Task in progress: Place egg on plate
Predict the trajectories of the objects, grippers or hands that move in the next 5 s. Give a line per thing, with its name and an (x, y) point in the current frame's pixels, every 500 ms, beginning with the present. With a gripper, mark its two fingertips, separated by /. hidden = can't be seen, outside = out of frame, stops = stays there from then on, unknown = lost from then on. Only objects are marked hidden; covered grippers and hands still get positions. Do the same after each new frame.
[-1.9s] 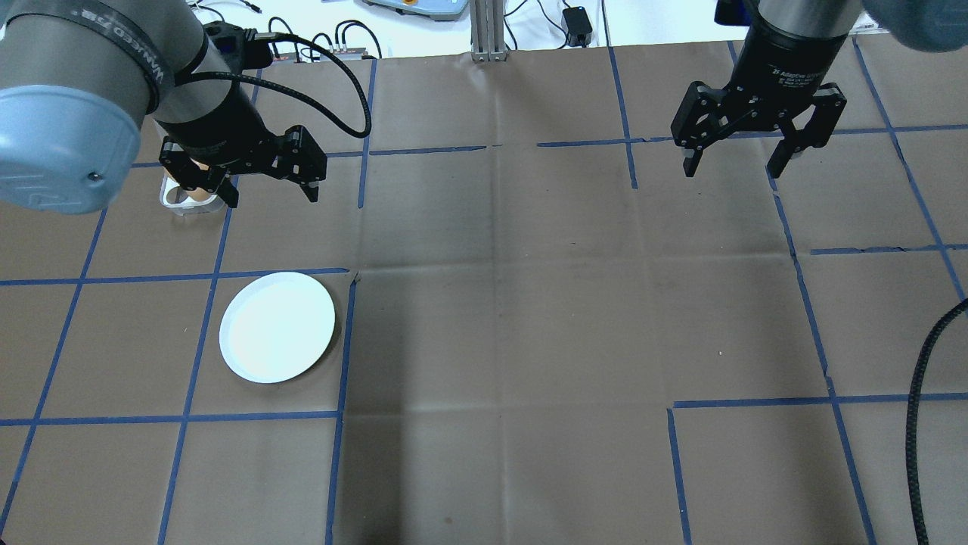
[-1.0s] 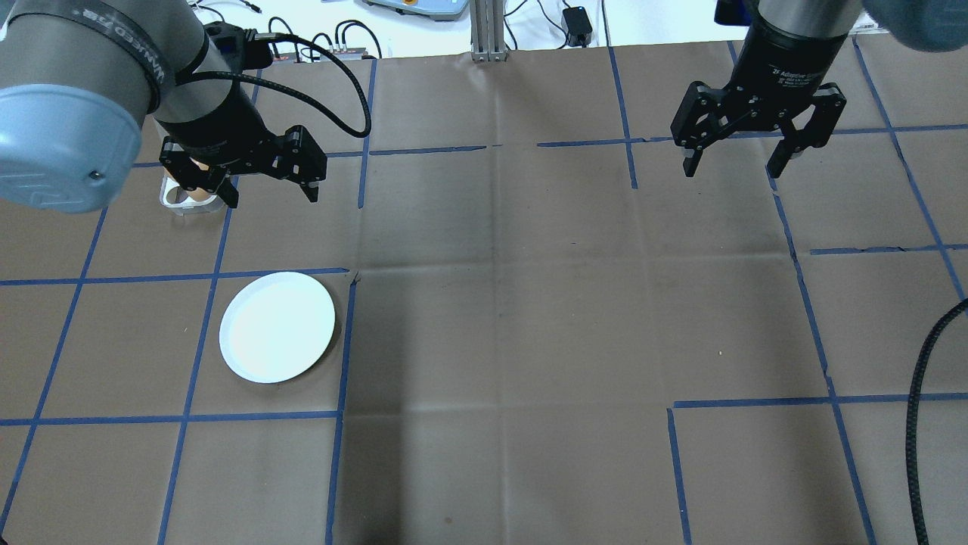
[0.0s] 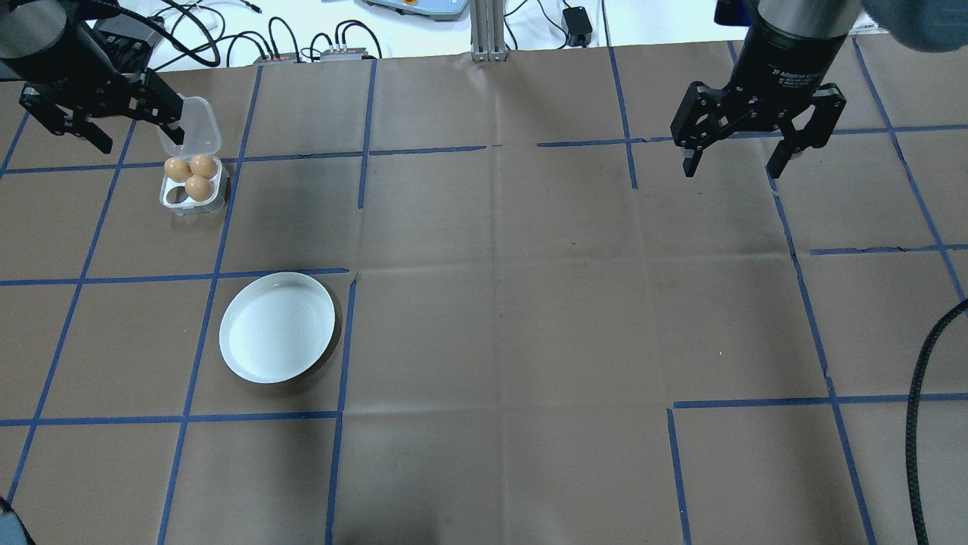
brown egg: (198, 188) (198, 188) (198, 188) (198, 188) (198, 188) (198, 188) (198, 188) (198, 187) (200, 185) (178, 173) (194, 182)
robot's left gripper: (113, 147)/(181, 140) (103, 111)/(162, 109) (105, 141)/(159, 140) (142, 176)/(191, 175) (164, 191)/(211, 191) (173, 188)/(212, 188) (181, 188)/(209, 188) (199, 188)/(209, 187) (200, 182)/(204, 182) (180, 168)/(180, 168) (177, 174)/(177, 174)

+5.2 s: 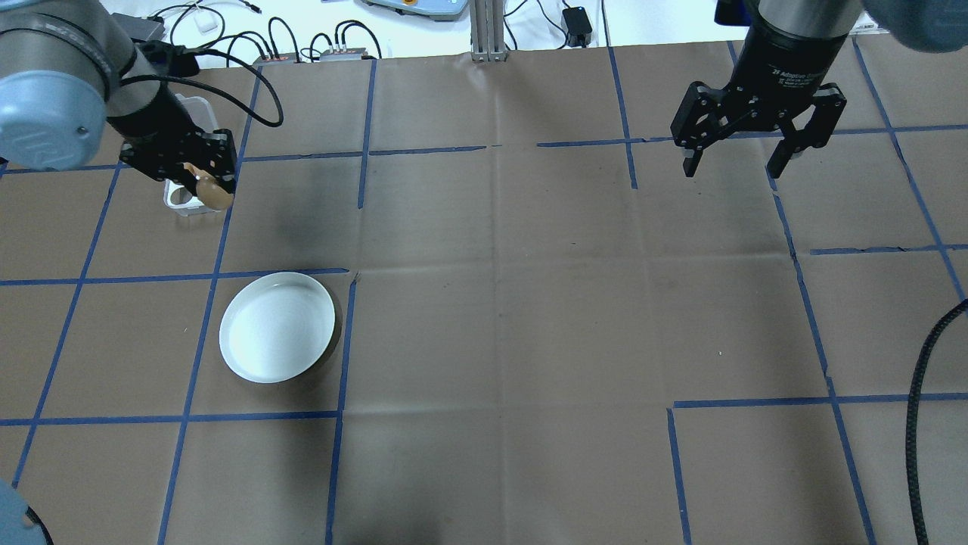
brown egg: (213, 194) (260, 257) (282, 304) (284, 306) (281, 292) (293, 285) stops
robot's left gripper: (219, 193)/(219, 193) (272, 270)/(272, 270) (259, 307)/(307, 304) (244, 297)/(300, 295) (200, 251)/(263, 249) (169, 196)/(234, 194) (126, 159)/(181, 171) (120, 134)/(161, 157) (144, 122)/(163, 157) (165, 133)/(178, 168) (177, 145)/(188, 177)

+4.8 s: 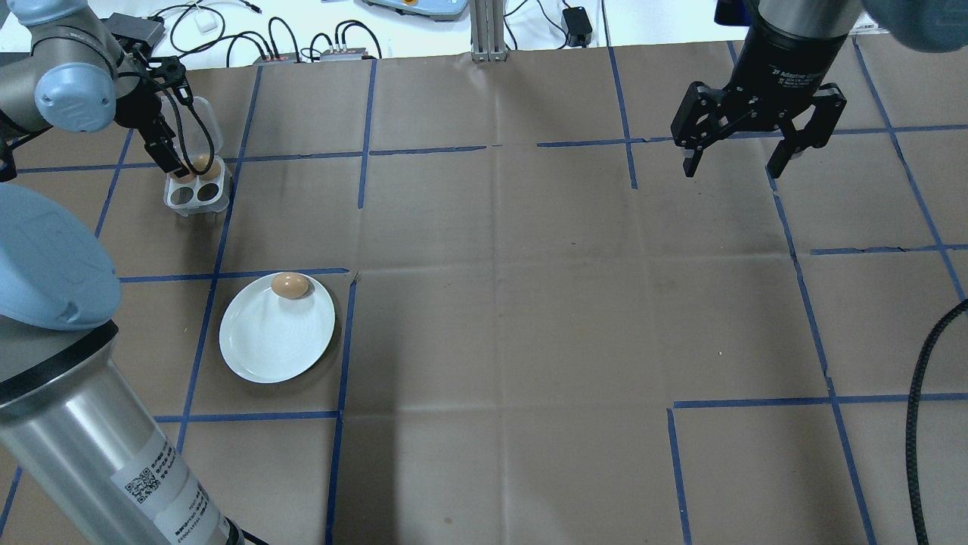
brown egg: (181, 170) (181, 170) (181, 170) (181, 170) (175, 166) (161, 163) (156, 181) (199, 253) (254, 311) (267, 312) (279, 319)
robot's left gripper: (174, 142)/(186, 174) (180, 153)/(189, 179) (179, 157)/(186, 178) (181, 161)/(186, 175) (179, 161)/(183, 172) (156, 154)/(160, 167) (149, 185)/(159, 197) (210, 260)/(227, 264) (241, 313)/(271, 313) (230, 299)/(285, 297) (217, 269)/(274, 260)

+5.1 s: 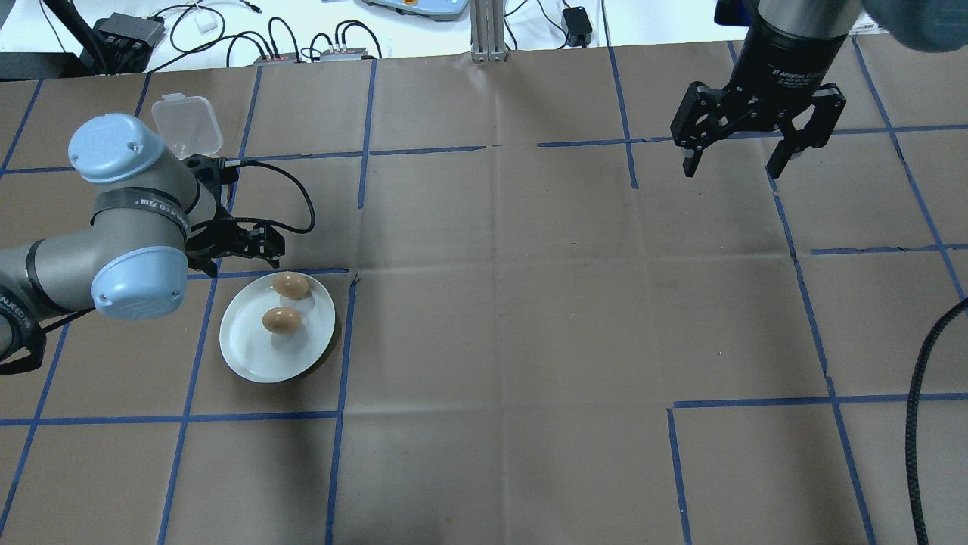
brown egg: hidden hidden (206, 165) (206, 165) (206, 165) (206, 165) (203, 166) (198, 164) (192, 159) (162, 152) (208, 236)
robot's left gripper: (212, 257)/(270, 247) (177, 197)/(239, 186) (126, 157)/(186, 147) (126, 137)/(180, 130) (165, 158)/(213, 152) (185, 168)/(219, 164) (189, 166)/(215, 163) (200, 166)/(205, 165) (185, 152)/(189, 152) (158, 153)/(162, 153) (208, 237)/(212, 236)

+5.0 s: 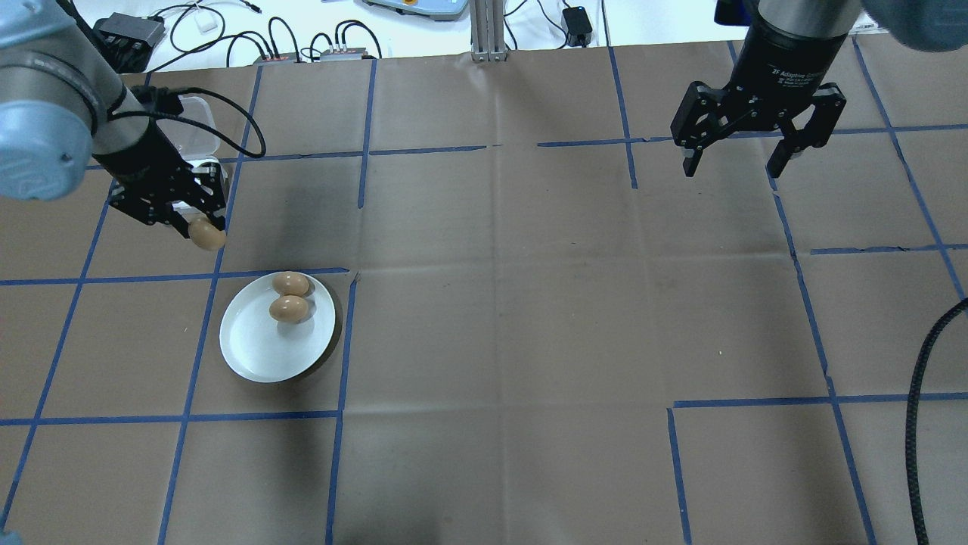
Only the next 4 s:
brown egg: (206, 233) (243, 292) (249, 306) (244, 313) (246, 303) stops
robot's left gripper: (205, 231)/(209, 230) (234, 300)/(261, 293) (215, 302)/(271, 289) (191, 261)/(251, 249) (173, 177)/(242, 171) (214, 168)/(288, 160) (234, 173)/(310, 164) (235, 176)/(311, 173) (235, 178)/(311, 176)

